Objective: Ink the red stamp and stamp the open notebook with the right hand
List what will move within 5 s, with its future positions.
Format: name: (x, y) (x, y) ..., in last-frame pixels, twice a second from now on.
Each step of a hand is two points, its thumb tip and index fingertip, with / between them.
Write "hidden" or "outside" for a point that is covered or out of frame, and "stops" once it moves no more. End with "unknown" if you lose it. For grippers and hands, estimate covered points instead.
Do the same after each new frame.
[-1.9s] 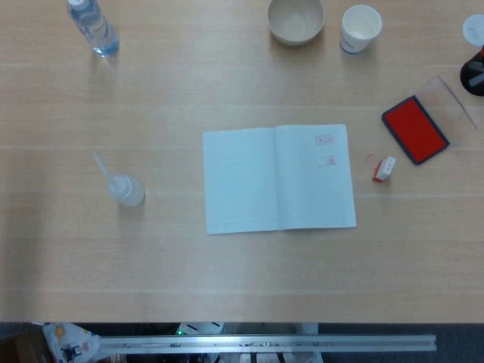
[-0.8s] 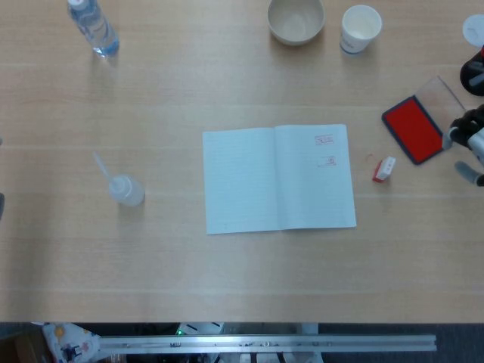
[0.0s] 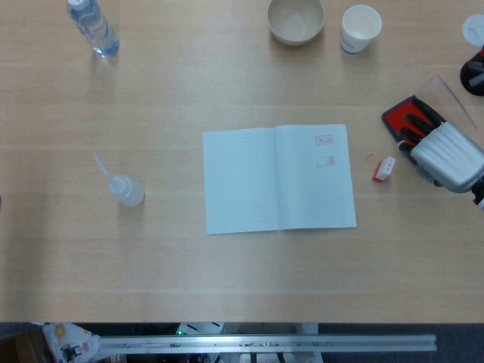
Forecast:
red and white stamp: (384, 169) (384, 169) (384, 169) (384, 169) (384, 169) (390, 162) (413, 143) (426, 136) (423, 135) (422, 133) (412, 136)
right robot hand: (419, 169)/(402, 150) (404, 170)/(379, 148) (395, 172)/(375, 156) (392, 172)/(374, 157) (391, 171)/(378, 160) (397, 164)/(387, 154) (420, 145)/(411, 134) (432, 138)/(424, 127) (429, 137)/(421, 126) (428, 135)/(420, 124) (417, 139)/(411, 128)

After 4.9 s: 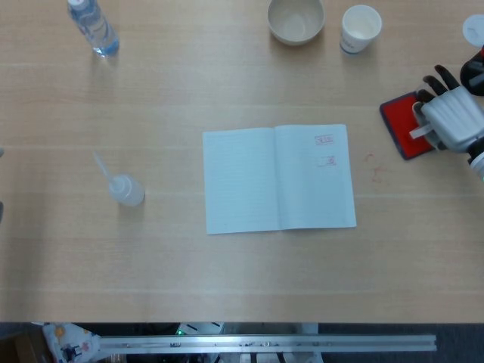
red and white stamp: (420, 132) (377, 153) (346, 172) (337, 181) (334, 182) (335, 182) (336, 182) (337, 181) (341, 173) (367, 155) (385, 163)
right robot hand: (426, 135)/(419, 123) (384, 154)/(377, 145) (354, 172)/(346, 163) (345, 181)/(336, 172) (342, 183)/(332, 173) (341, 183)/(332, 174) (342, 183)/(333, 174) (343, 182)/(334, 174) (348, 175)/(340, 166) (374, 157)/(367, 147) (392, 165)/(385, 154)

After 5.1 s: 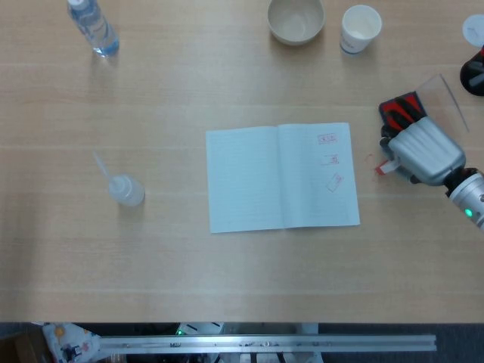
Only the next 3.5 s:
left robot hand: outside outside outside outside outside (2, 204)/(3, 153) (2, 197)/(2, 145) (8, 194)/(9, 142)
right robot hand: (395, 168)/(388, 157) (394, 176)/(386, 166) (389, 176)/(381, 166) (389, 175)/(379, 163) (392, 175)/(379, 157) (415, 165)/(400, 144) (460, 141)/(451, 126) outside

